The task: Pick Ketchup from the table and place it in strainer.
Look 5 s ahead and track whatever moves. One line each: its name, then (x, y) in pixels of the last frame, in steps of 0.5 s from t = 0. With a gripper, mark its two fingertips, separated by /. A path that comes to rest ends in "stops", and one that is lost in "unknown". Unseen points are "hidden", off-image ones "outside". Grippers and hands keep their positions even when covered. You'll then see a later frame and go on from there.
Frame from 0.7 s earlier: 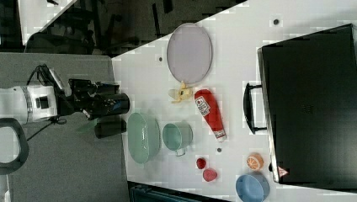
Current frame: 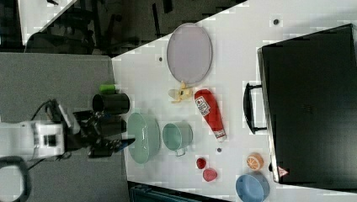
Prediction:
red ketchup bottle: (210, 113) (210, 113) (210, 113) (209, 113) (198, 117) (186, 121) (170, 124) (141, 128) (124, 132) (133, 136) (142, 140)
black robot gripper: (134, 140)/(107, 116) (161, 126)/(141, 110) (188, 112)/(176, 105) (205, 105)/(198, 105) (198, 110)/(189, 109) (190, 114)/(180, 114) (177, 119)/(166, 118) (148, 124)/(137, 124) (130, 129)/(120, 129) (135, 135)/(127, 135) (140, 141)/(134, 141)

